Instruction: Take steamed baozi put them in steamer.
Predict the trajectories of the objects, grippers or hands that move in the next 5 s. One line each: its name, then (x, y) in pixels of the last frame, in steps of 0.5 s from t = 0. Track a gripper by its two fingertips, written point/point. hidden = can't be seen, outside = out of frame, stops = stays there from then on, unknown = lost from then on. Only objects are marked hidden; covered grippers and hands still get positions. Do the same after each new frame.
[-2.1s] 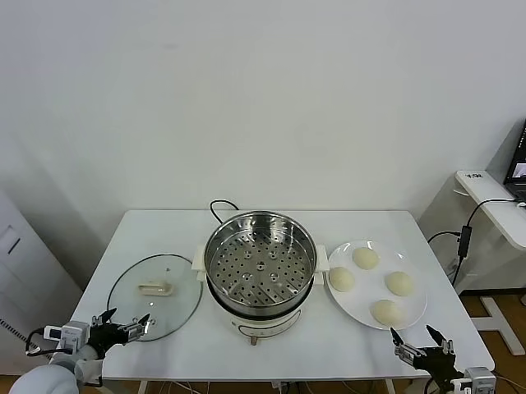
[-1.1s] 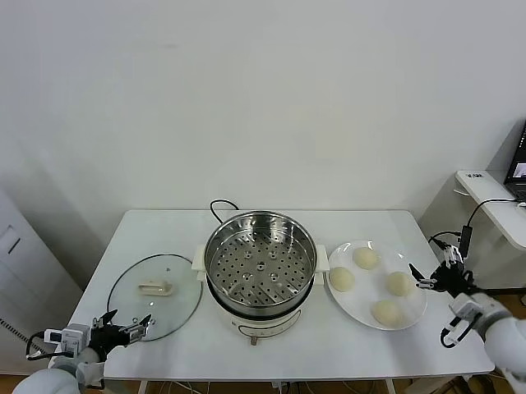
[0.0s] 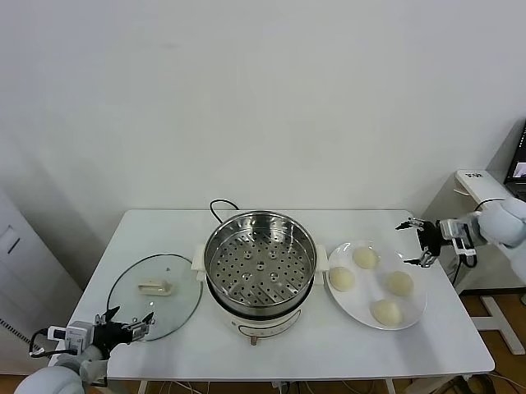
white baozi: (366, 258) (366, 258) (366, 258) (366, 258) (365, 251) (360, 223) (309, 198) (269, 206) (265, 232) (263, 242) (262, 241)
robot's right gripper: (398, 230)/(405, 260) (376, 236)/(385, 263) (367, 241)/(376, 266) (364, 248)/(371, 269) (367, 249)/(372, 262) (353, 209)/(359, 222) (295, 181)/(306, 192) (261, 210)/(276, 216) (260, 236)/(275, 238) (257, 243)/(272, 246) (252, 239)/(280, 245)

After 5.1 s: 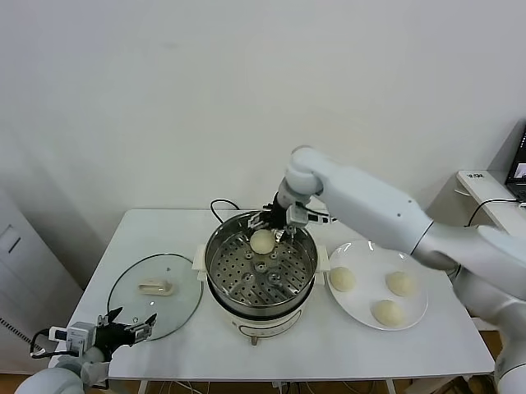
white baozi: (342, 278) (342, 278) (342, 278) (342, 278) (342, 278) (342, 278) (341, 276) (350, 248) (325, 220) (279, 223) (251, 242)
robot's right gripper: (254, 235)/(284, 241) (299, 204)/(327, 220) (338, 213)/(356, 239) (343, 240)/(355, 266) (343, 259)/(353, 285) (343, 269)/(350, 290) (342, 270)/(347, 285) (356, 239)/(362, 254) (327, 208)/(332, 224) (278, 218)/(280, 235) (258, 240)/(258, 257)

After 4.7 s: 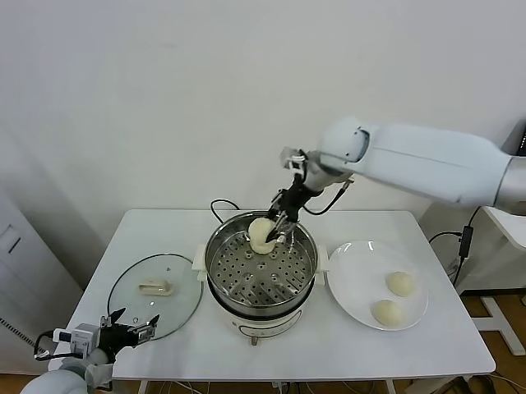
white baozi: (261, 231) (245, 250) (237, 261) stops
white baozi: (387, 312) (387, 312) (387, 312) (387, 312) (387, 312) (387, 312) (387, 312) (387, 312) (386, 307) (380, 285) (336, 225)
robot's right gripper: (268, 228)/(269, 245) (253, 246)/(252, 263) (245, 256)/(244, 272) (251, 245)/(249, 273) (310, 230)/(316, 258) (368, 256)/(381, 285) (383, 283)/(399, 312) (385, 293)/(400, 322) (384, 306)/(392, 322) (379, 279)/(387, 293) (334, 206)/(344, 220)

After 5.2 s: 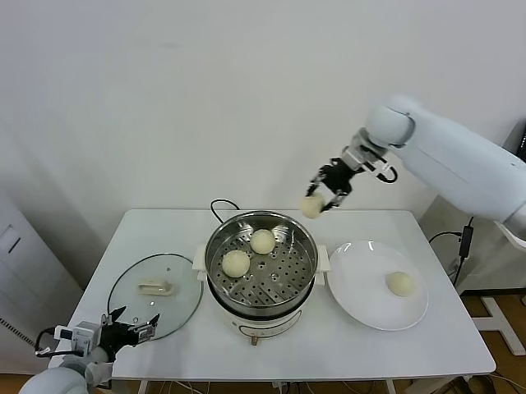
white baozi: (312, 206) (268, 231) (264, 272) (263, 291) (262, 293) stops
white baozi: (399, 283) (399, 283) (399, 283) (399, 283) (399, 283) (399, 283) (399, 283) (399, 283) (399, 283) (404, 277) (401, 262)
robot's right gripper: (305, 201)/(318, 214) (260, 235)/(278, 243) (256, 278)/(275, 280) (257, 296)/(278, 297) (252, 259)/(286, 267) (329, 199)/(351, 224) (385, 227)/(401, 253) (397, 256)/(412, 283) (399, 273)/(412, 299) (401, 277)/(409, 294) (405, 256)/(412, 272)

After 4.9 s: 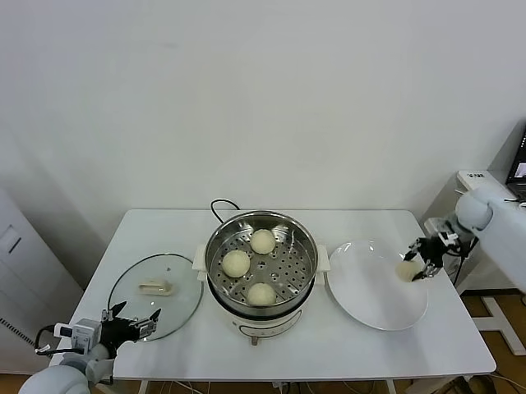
white baozi: (408, 270) (370, 231) (314, 223) (293, 240) (288, 256) (286, 263) stops
robot's left gripper: (125, 305)/(158, 311) (125, 305)/(158, 311) (126, 305)/(158, 312) (126, 306)/(158, 312) (126, 306)/(158, 313) (126, 307)/(158, 313) (124, 302)/(156, 307) (129, 295)/(161, 301) (124, 282)/(157, 293) (123, 268)/(146, 287) (142, 272)/(154, 292)
robot's right gripper: (407, 264)/(414, 280) (370, 226)/(375, 243) (319, 218)/(322, 235) (298, 235)/(298, 252) (293, 250)/(293, 267) (292, 249)/(290, 275) (300, 203)/(291, 229) (356, 152)/(333, 170) (413, 191)/(384, 197) (413, 240)/(385, 243) (409, 256)/(380, 259)

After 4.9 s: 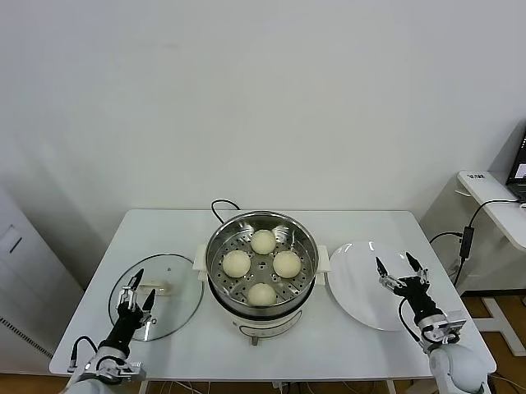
glass lid with cream handle: (155, 297) (155, 297) (155, 297) (157, 294) (145, 283) (140, 254) (161, 243) (200, 244) (235, 245) (251, 252) (265, 257)
robot's left gripper: (140, 271)/(153, 291) (149, 273)/(155, 291) (151, 267)/(155, 285) (154, 267)/(156, 278) (147, 265)/(148, 266) (133, 237)/(133, 238) (147, 216)/(147, 218) (190, 214)/(190, 215) (230, 219)/(231, 220) (258, 223)/(258, 225) (266, 232)/(266, 233)
robot's right gripper: (410, 254)/(382, 257) (407, 259)/(378, 262) (401, 263)/(374, 266) (399, 263)/(371, 267) (397, 263)/(370, 266) (396, 260)/(369, 264) (399, 258)/(371, 263) (402, 259)/(374, 264) (401, 260)/(373, 265) stops

